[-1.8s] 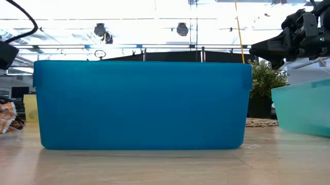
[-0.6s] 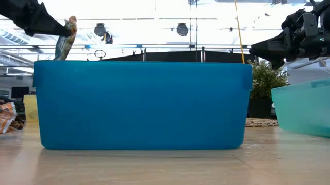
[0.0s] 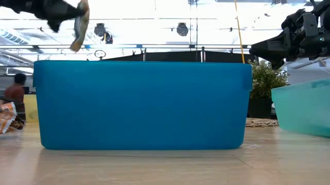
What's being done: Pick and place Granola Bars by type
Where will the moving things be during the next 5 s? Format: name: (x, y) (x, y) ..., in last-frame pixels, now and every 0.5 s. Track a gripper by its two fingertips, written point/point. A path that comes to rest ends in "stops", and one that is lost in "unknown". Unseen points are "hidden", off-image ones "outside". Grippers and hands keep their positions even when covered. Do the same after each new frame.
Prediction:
green granola bar: (81, 24) (103, 15) (122, 31) (140, 46) hidden hidden hidden hidden hidden hidden hidden
robot's left gripper: (86, 13)/(86, 13) outside (144, 22)/(144, 21) (153, 46)/(153, 46) (152, 51)/(152, 51) (153, 73)/(153, 73) (156, 72)/(155, 69) (142, 14)/(136, 5) (52, 26)/(44, 12) (29, 64)/(25, 55) outside

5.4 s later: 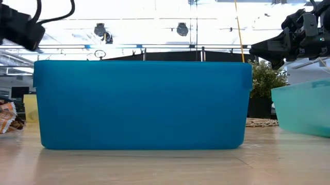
blue granola bar: (4, 111) (4, 110) (5, 110) (6, 110) (14, 113) (19, 103) (61, 66) (90, 28) (104, 30) (121, 14) (140, 33)
robot's left gripper: outside outside outside outside outside outside (48, 71)/(48, 71) (83, 31)/(83, 31) (100, 32)/(100, 32) (117, 10)/(117, 10) (136, 36)/(136, 36)

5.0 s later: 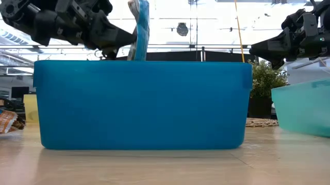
blue granola bar: (140, 33) (137, 29) (134, 25) (128, 29) (110, 67) (128, 51) (146, 35) hidden hidden hidden hidden
robot's left gripper: (136, 36)/(136, 36) outside outside (134, 36)/(134, 36) (113, 55)/(113, 55) (128, 58)/(128, 58) (142, 34)/(142, 34) (138, 64)/(138, 64) (129, 100)/(129, 100) (133, 103)/(133, 103) (131, 103)/(131, 103)

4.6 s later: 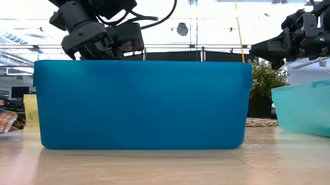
blue and orange granola bar: (4, 122) (4, 122) (4, 122) (4, 122) (4, 122) (4, 122) (7, 122) (13, 122) (20, 121) (26, 121) (29, 121)
robot's left gripper: (131, 103)/(131, 103) (131, 103)/(131, 103) (131, 103)/(131, 103) (131, 54)/(128, 51) outside (12, 63)/(6, 57) outside outside outside outside (16, 108)/(7, 106)

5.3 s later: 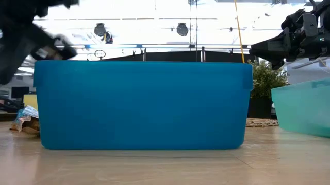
green granola bar: hidden hidden hidden hidden hidden hidden hidden (18, 123) (7, 120) stops
robot's left gripper: (2, 80)/outside (42, 100)/(28, 100) (34, 113)/(21, 115) (57, 123)/(49, 126) (69, 119)/(69, 119) (65, 94)/(65, 94) (83, 102)/(82, 102) (27, 135)/(27, 135) outside (18, 71)/(10, 65) (45, 79)/(52, 59)

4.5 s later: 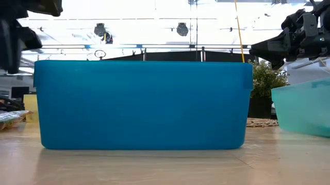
green granola bar: (7, 120) (7, 120) (7, 120) (7, 121) (6, 122) (12, 120) (17, 118) (27, 105) (44, 87) (69, 71) (93, 55)
robot's left gripper: (18, 71)/(10, 65) (45, 79)/(52, 59) outside/(16, 95) outside/(5, 115) outside/(2, 123) outside (20, 118)/(20, 118) (35, 99)/(35, 99) (70, 58)/(70, 58) (74, 56)/(74, 56) (94, 52)/(94, 52)

